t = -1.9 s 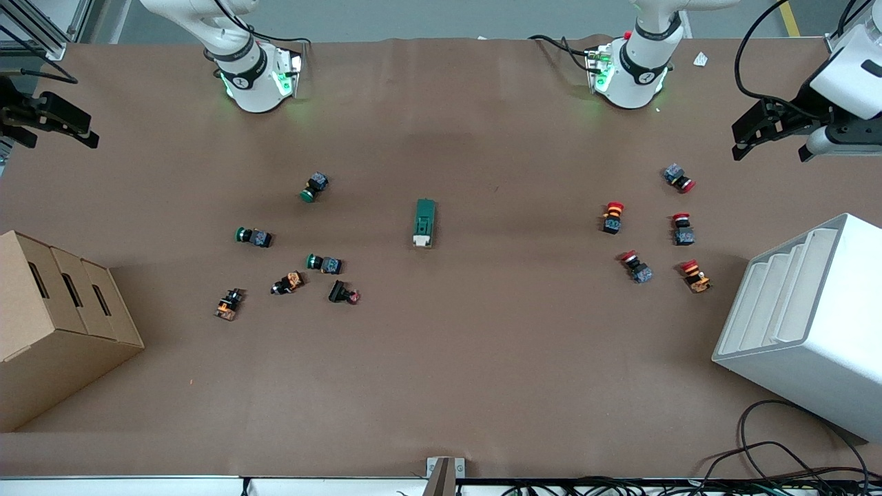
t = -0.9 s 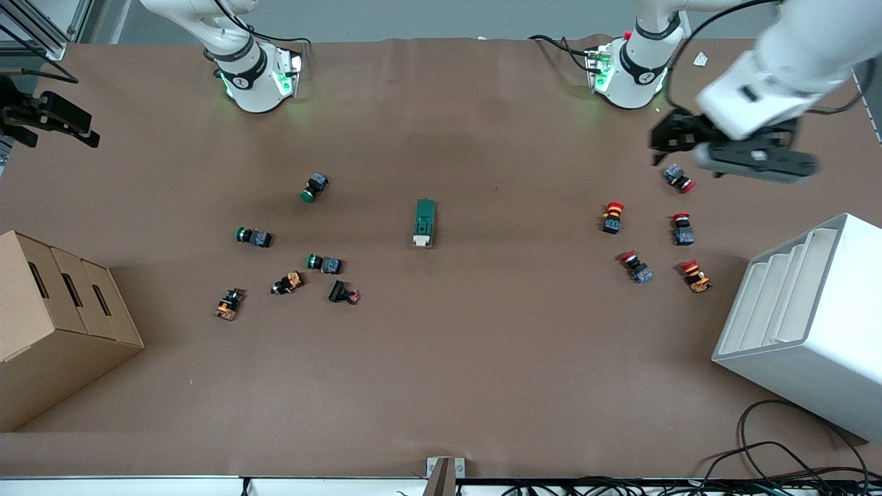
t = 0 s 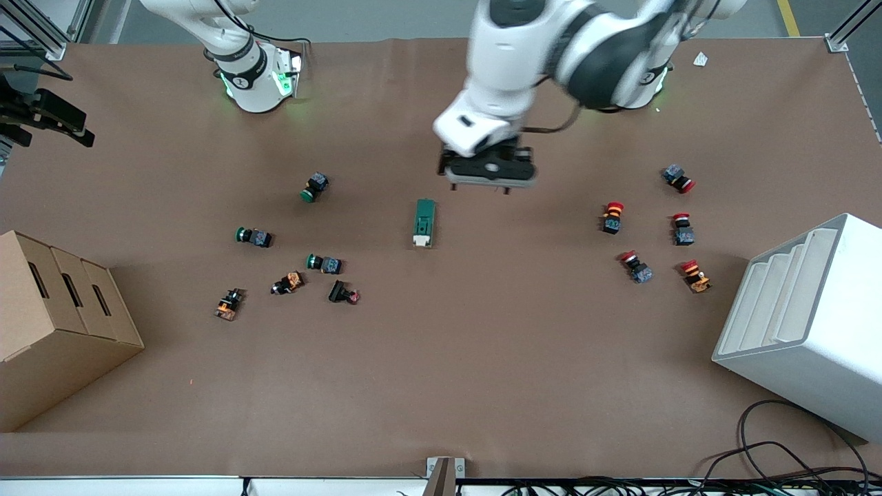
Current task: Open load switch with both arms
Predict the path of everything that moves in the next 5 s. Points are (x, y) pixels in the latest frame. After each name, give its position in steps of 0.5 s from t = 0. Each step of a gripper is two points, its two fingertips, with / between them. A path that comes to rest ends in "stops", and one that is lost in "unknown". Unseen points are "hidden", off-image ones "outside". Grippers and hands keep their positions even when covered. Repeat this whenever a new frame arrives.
robot's left gripper: (457, 187)/(506, 190) (411, 185)/(451, 176) (405, 198)/(441, 188) (411, 200)/(445, 194) (413, 205)/(446, 200) (407, 208)/(441, 206) stops
robot's right gripper: (32, 141)/(91, 142) (50, 171)/(105, 171) (94, 214)/(144, 216) (229, 205)/(270, 227) (334, 211)/(360, 242) (378, 223)/(392, 257) (403, 219)/(413, 253) (410, 214)/(419, 248) (408, 200)/(418, 235) (410, 181)/(421, 215) (414, 170)/(426, 202)

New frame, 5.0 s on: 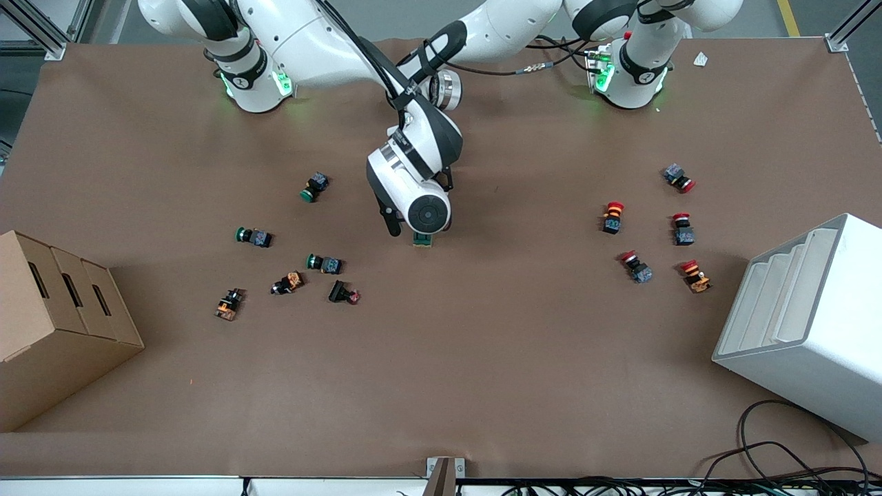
robot's left gripper: (408, 209)/(441, 207) (408, 209)/(441, 207) (408, 209)/(441, 207) (406, 213)/(439, 209) (401, 209)/(435, 202) (400, 212)/(434, 203) (401, 212)/(440, 201) (442, 208)/(490, 200) (513, 216)/(569, 208) (628, 214)/(685, 200) (685, 221)/(742, 211)
robot's right gripper: (414, 170)/(425, 203) (411, 174)/(423, 207) (341, 207)/(369, 236) (211, 236)/(256, 250) (97, 247)/(147, 249) (49, 247)/(102, 247) (51, 248)/(105, 247) (52, 241)/(105, 240) (37, 221)/(92, 220) (17, 183)/(75, 184) (14, 135)/(73, 135)

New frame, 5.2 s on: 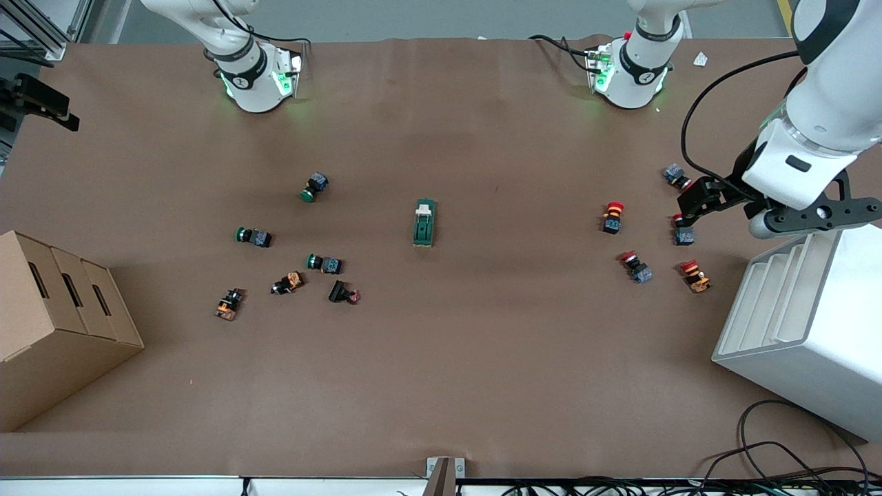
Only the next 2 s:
robot's left gripper: (689, 221)/(747, 213) (713, 220)/(769, 219) (713, 208)/(770, 209) (719, 185)/(778, 185) (730, 158)/(790, 159)

